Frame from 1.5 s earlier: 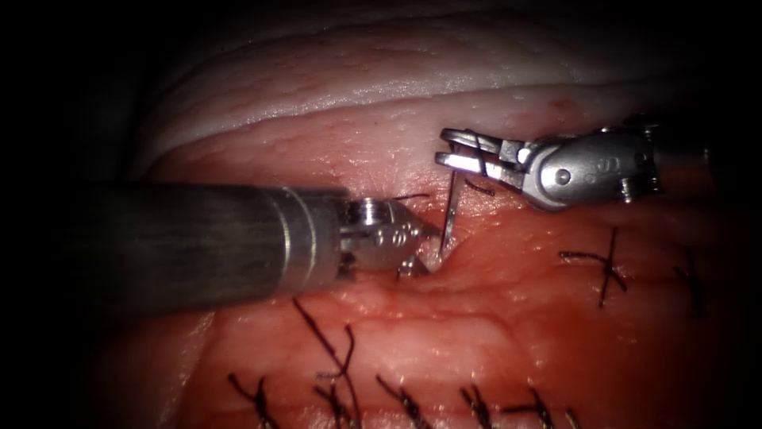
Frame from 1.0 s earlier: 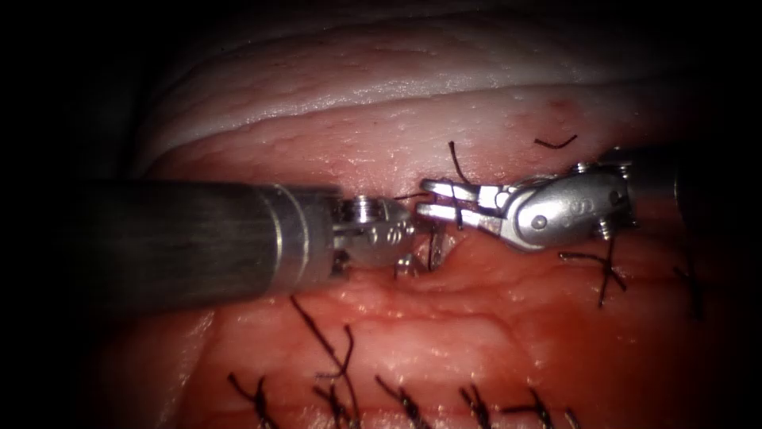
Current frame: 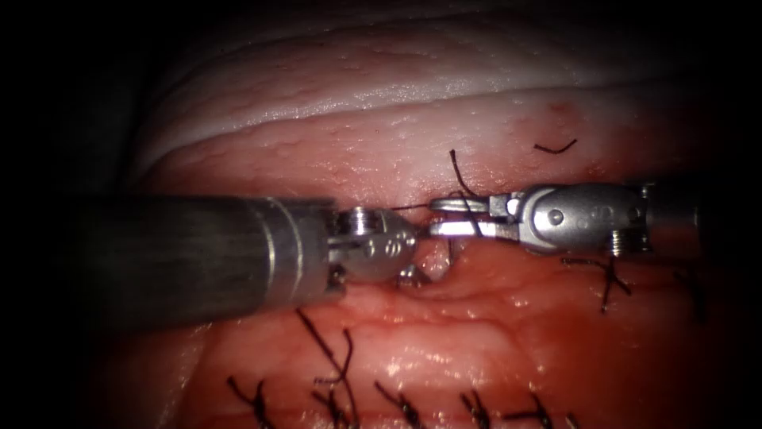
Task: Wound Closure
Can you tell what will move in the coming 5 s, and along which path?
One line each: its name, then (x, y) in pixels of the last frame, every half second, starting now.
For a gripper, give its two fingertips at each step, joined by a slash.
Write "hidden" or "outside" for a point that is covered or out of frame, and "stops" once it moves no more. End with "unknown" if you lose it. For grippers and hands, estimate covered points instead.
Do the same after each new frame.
curved suture needle: (450, 236) (458, 217) (466, 198) (467, 191) (467, 193) (467, 194) (465, 194) (460, 207) (462, 229) (467, 254) (467, 237)
black suture thread: (355, 255) (358, 253) (362, 251) (377, 268) (387, 280) (387, 279) (387, 279) (385, 282) (381, 282) (376, 280) (366, 260)
left gripper: (433, 234)/(426, 279) (448, 260)/(446, 297) (463, 287)/(466, 316) (470, 309)/(474, 332) (467, 310)/(470, 330) (464, 306)/(466, 325) (461, 306)/(464, 324) (461, 310)/(464, 326) (460, 311)/(462, 327) (457, 309)/(459, 325) (461, 281)/(467, 319)
right gripper: (432, 205)/(430, 229) (436, 181)/(433, 201) (439, 156)/(436, 174) (436, 147)/(433, 163) (434, 144)/(432, 159) (432, 141)/(431, 156) (424, 144)/(424, 160) (414, 161)/(418, 176) (411, 192)/(418, 207) (414, 228)/(422, 242) (453, 195)/(466, 215)

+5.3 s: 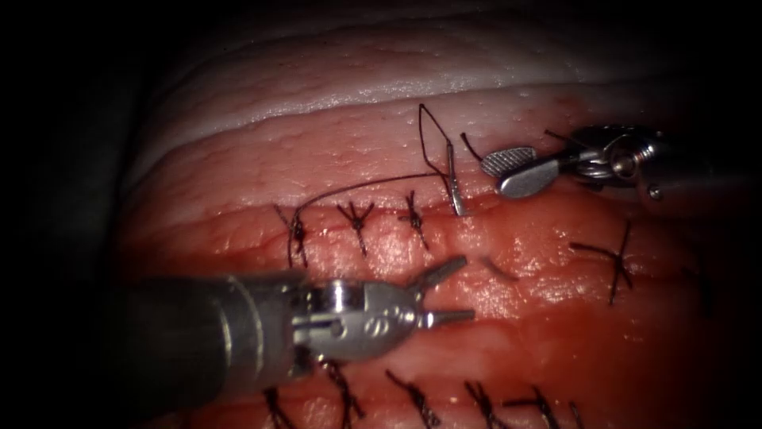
curved suture needle: (467, 220) (469, 222) (458, 238) (479, 250) (452, 257) (400, 264) (348, 271) (308, 276) (309, 277) (265, 294) (196, 301)
black suture thread: (360, 244) (360, 244) (355, 250) (355, 253) (352, 260) (350, 251) (347, 243) (346, 235) (352, 239) (366, 271) (344, 300)
left gripper: (464, 260)/(474, 315) (505, 248)/(516, 304) (512, 263)/(517, 282) (501, 260)/(504, 280) (482, 271)/(480, 290) (424, 311)/(422, 337) (366, 351)/(365, 384) (323, 381)/(324, 421) (332, 369)/(334, 413) (287, 368)/(286, 403) (207, 391)/(205, 415)
right gripper: (482, 164)/(499, 189) (506, 173)/(525, 200) (500, 187)/(520, 229) (512, 229)/(532, 292) (475, 224)/(488, 298) (472, 227)/(478, 296) (468, 231)/(469, 294) (462, 235)/(458, 285) (454, 264)/(452, 275) (468, 349)/(467, 361) outside

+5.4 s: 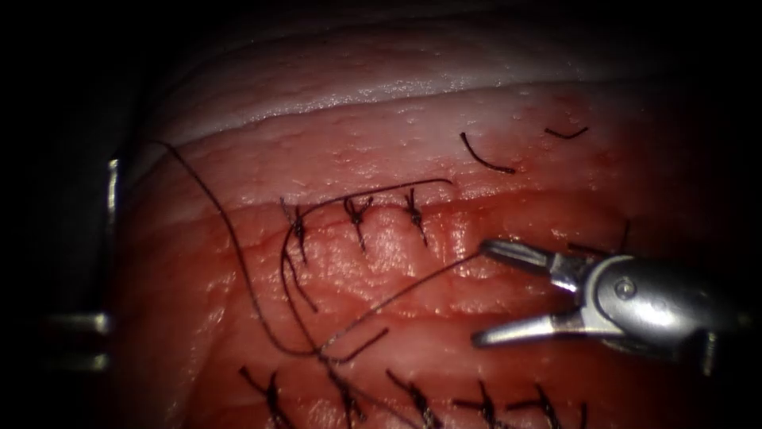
curved suture needle: (112, 244) (116, 241) (123, 231) (117, 225) (104, 220) (94, 209) (89, 198) (86, 184) (64, 164) hidden hidden
black suture thread: (316, 286) (319, 284) (325, 290) (324, 295) (322, 297) (323, 294) (329, 292) (344, 293) (363, 298) (363, 297) (363, 290)
left gripper: (111, 322)/(108, 361) (117, 312)/(116, 350) (126, 297)/(126, 334) (120, 290)/(120, 327) (107, 284)/(106, 321) (97, 270)/(98, 306) (95, 253)/(97, 288) (97, 233)/(101, 266) (79, 199)/(83, 230) (102, 145)/(109, 173) (177, 125)/(189, 157)
right gripper: (482, 247)/(474, 341) (463, 216)/(461, 293) (459, 344)/(456, 377) (457, 370)/(456, 419) (462, 327)/(463, 397) (476, 282)/(475, 316) (483, 255)/(482, 268) outside (468, 362)/(465, 404) (495, 225)/(494, 305) (507, 242)/(504, 321)

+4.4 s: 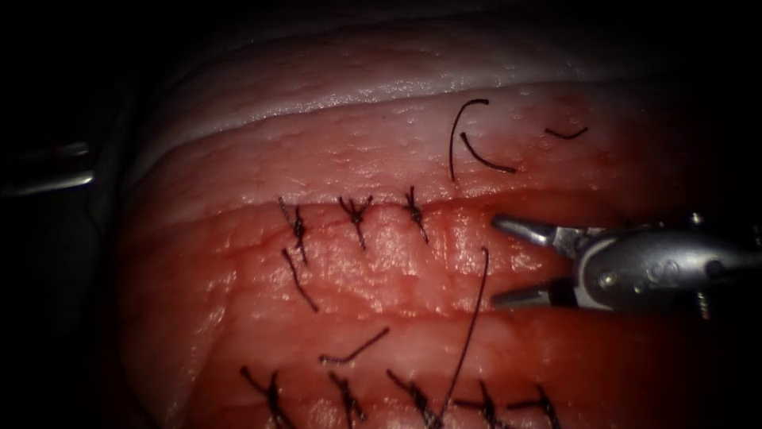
curved suture needle: hidden hidden hidden (310, 105) (310, 105) (310, 105) (310, 105) (319, 103) (331, 105) (332, 109) (330, 111)
black suture thread: (363, 298) (363, 292) (363, 285) (360, 274) (355, 262) (355, 262) (356, 262) (366, 223) (382, 198) (409, 209) (423, 197)
left gripper: (87, 149)/(93, 176) (162, 129)/(173, 160) (237, 109)/(253, 144) (279, 102)/(294, 131) (224, 93)/(211, 197) (266, 168)/(236, 249) (270, 209)/(253, 245) (265, 114)/(261, 128) (287, 43)/(286, 59) (349, 84)/(348, 100) (382, 129)/(382, 145)
right gripper: (493, 222)/(492, 302) (504, 239)/(502, 318) (516, 256)/(513, 334) (524, 270)/(521, 347) (522, 272)/(517, 348) (521, 270)/(516, 347) (524, 266)/(518, 345) (535, 229)/(525, 316) (511, 189)/(500, 255) (408, 192)/(403, 219) (336, 170)/(335, 185)

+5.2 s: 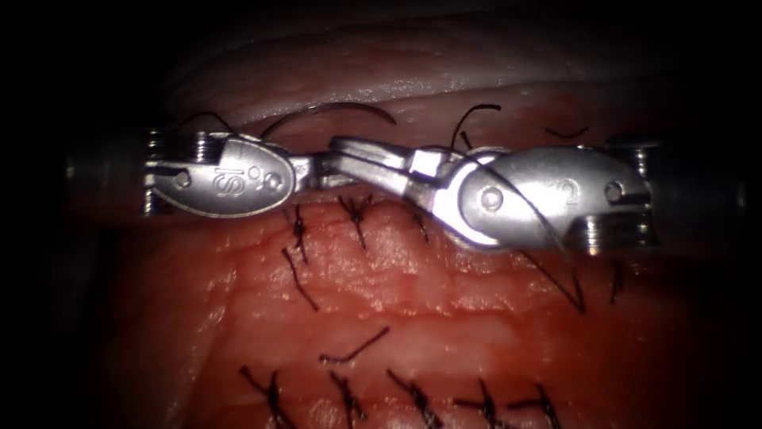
curved suture needle: (329, 112) (333, 112) (339, 101) (342, 102) (343, 104) (343, 101) stops
black suture thread: (417, 185) (425, 186) (438, 207) (458, 195) (464, 189) (461, 191) (445, 191) (423, 186) (424, 191) (430, 189) (423, 182)
left gripper: (375, 161)/(375, 176) (419, 243)/(420, 257) (474, 268)/(475, 284) (487, 232)/(488, 247) (480, 220)/(481, 233) (489, 221)/(490, 236) (522, 184)/(522, 201) (496, 119)/(496, 133) (455, 194)/(455, 206) (468, 216)/(468, 229) (453, 184)/(453, 197)
right gripper: (332, 144)/(331, 160) (423, 61)/(386, 153) (479, 101)/(455, 187) (519, 76)/(491, 156) (555, 52)/(516, 123) (564, 65)/(526, 132) (484, 142)/(474, 216) (460, 191)/(450, 250) (467, 157)/(440, 223) (495, 108)/(452, 149) (482, 111)/(452, 137)

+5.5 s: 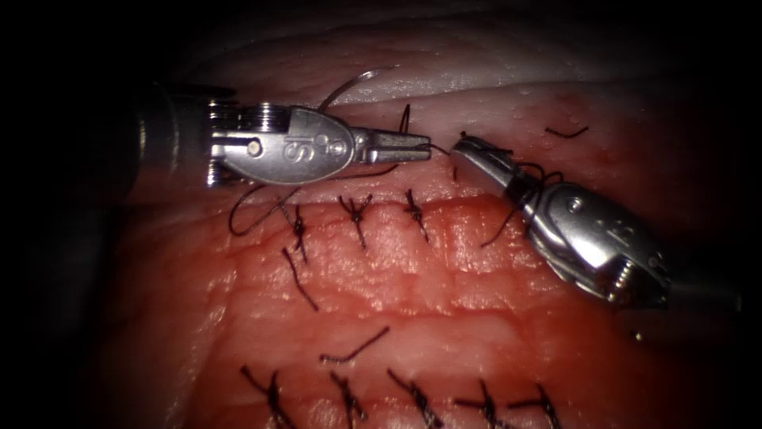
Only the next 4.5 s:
curved suture needle: (343, 95) (343, 95) (354, 71) (361, 68) (358, 67) (355, 65) (349, 63) (349, 63) (349, 75) (350, 91)
black suture thread: (413, 179) (393, 153) (414, 152) (466, 138) (463, 140) (460, 141) (461, 142) (471, 147) (467, 161) (464, 173)
left gripper: (431, 142)/(431, 155) (446, 5)/(446, 18) outside outside outside outside outside outside (386, 112)/(386, 126) (389, 203)/(391, 217)
right gripper: (462, 138)/(454, 150) (492, 248)/(483, 257) (506, 288)/(498, 298) (506, 307)/(498, 317) (496, 319)/(488, 330) (488, 329)/(480, 341) (505, 312)/(491, 337) (564, 224)/(527, 301) (511, 157)/(488, 204) (462, 116)/(456, 126)

